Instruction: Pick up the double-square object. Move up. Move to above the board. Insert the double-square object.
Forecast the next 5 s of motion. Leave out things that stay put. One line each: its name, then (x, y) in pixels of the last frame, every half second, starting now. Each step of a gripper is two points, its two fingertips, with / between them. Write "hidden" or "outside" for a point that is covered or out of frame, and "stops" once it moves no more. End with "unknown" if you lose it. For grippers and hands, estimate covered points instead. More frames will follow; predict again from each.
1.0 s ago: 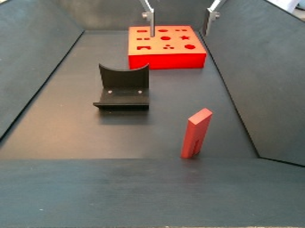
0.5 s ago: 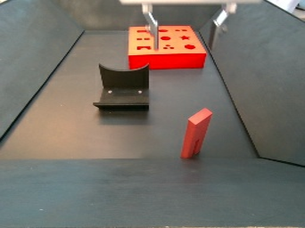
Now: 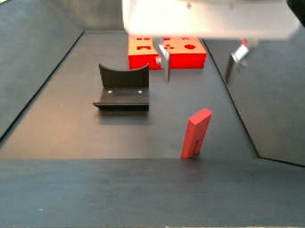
red double-square peg: (196, 133) (196, 133) (196, 133) (198, 132) (200, 131) (202, 130) (204, 112) (205, 84) (208, 50) (212, 17) (200, 6)
gripper: (170, 78)/(222, 80) (180, 101)/(235, 109) (180, 112)/(229, 129) (191, 118)/(221, 129) (197, 114)/(218, 122) (196, 113)/(217, 122) (199, 94)/(222, 103) (198, 65)/(223, 74) (200, 26)/(230, 34) outside outside

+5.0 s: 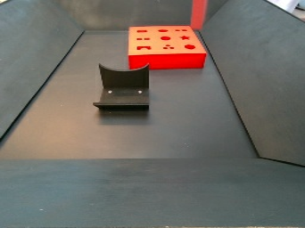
red double-square peg: (200, 6) (189, 2) hidden hidden hidden hidden hidden (157, 4) (152, 5) (149, 6) (147, 8)

